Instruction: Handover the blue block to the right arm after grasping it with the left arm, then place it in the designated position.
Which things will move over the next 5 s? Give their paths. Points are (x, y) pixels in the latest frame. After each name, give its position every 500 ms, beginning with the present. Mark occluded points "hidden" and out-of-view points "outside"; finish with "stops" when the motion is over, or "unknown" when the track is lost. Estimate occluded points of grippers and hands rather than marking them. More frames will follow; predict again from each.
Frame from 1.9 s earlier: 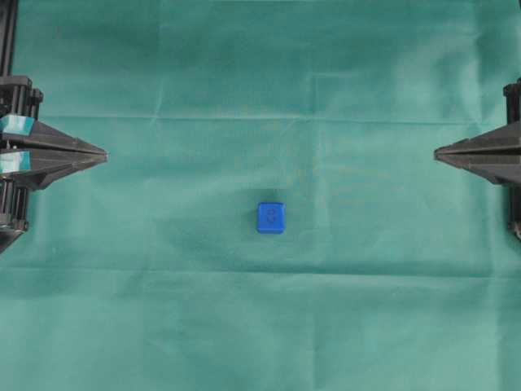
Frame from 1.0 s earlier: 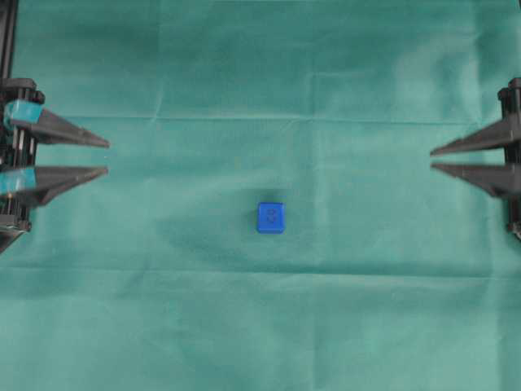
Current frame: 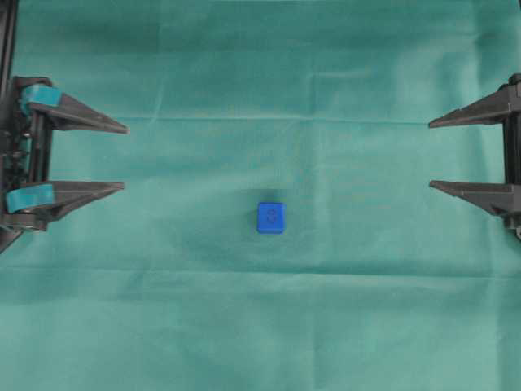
robot's left gripper: (110, 159) (176, 158) (246, 159) (261, 163) (264, 174) (263, 178) (262, 178) (262, 178) (263, 178) (266, 186) (268, 200)

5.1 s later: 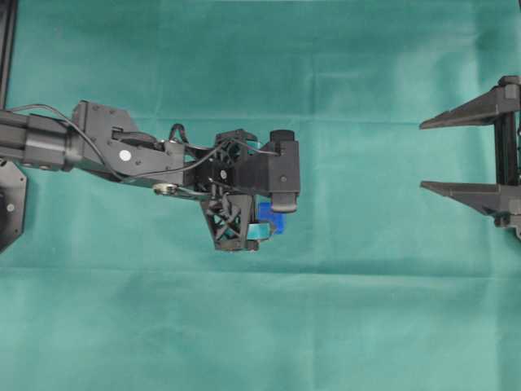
blue block: (270, 218) (271, 217) (271, 216) (270, 214) (271, 212) (272, 202) (272, 184) (268, 172) stops
robot's left gripper: (269, 202) (269, 208) (267, 210) (267, 212) (266, 212) (266, 200) (267, 179) (261, 173) stops

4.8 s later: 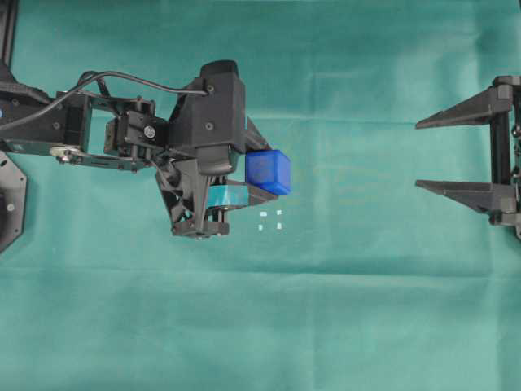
blue block: (268, 172) (265, 167) (242, 150) (237, 146) stops
robot's left gripper: (261, 173) (257, 168) (229, 151) stops
robot's right gripper: (440, 155) (439, 155) (440, 155) (440, 155) (440, 154) (440, 154) (440, 154) (442, 150) (449, 147) (452, 156) (450, 157)

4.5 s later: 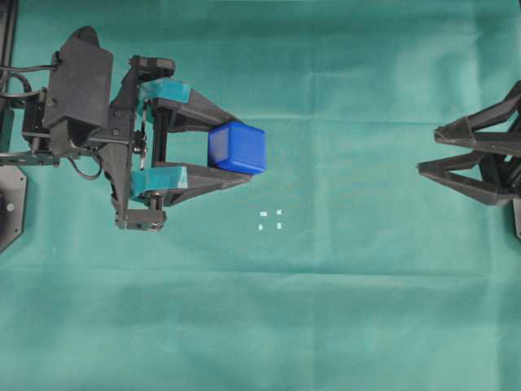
blue block: (236, 147) (236, 148) (236, 148) (236, 148) (236, 148) (236, 148) (236, 147) (236, 146) (236, 146) (237, 143) (258, 143)
robot's left gripper: (228, 153) (228, 153) (228, 152) (228, 153) (228, 154) (228, 153) (228, 153) (228, 153) (228, 153) (223, 151) (201, 143)
robot's right gripper: (452, 156) (450, 157) (448, 157) (404, 159) (315, 157) (250, 158) (246, 156) (247, 152) (247, 152) (248, 148) (297, 139)

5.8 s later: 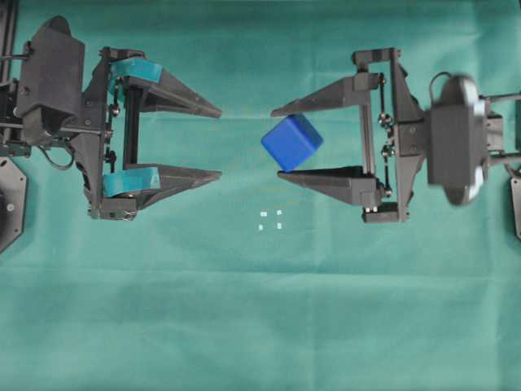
blue block: (291, 143) (296, 141) (300, 140) (300, 140) (301, 140) (302, 140) (313, 147) (314, 158) (290, 181) (272, 203) (260, 216)
robot's right gripper: (302, 141) (309, 139) (309, 138) (309, 139) (309, 139) (310, 138) (322, 148) (320, 154) (287, 182) (270, 206) (259, 219)

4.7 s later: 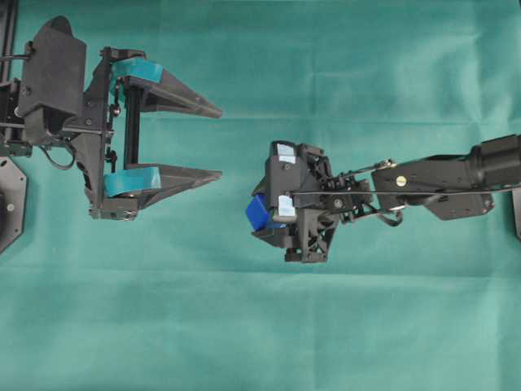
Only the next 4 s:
robot's right gripper: (264, 213) (258, 220) (255, 220) (255, 220) (256, 212) (275, 182) (298, 157) (328, 135) (328, 136)

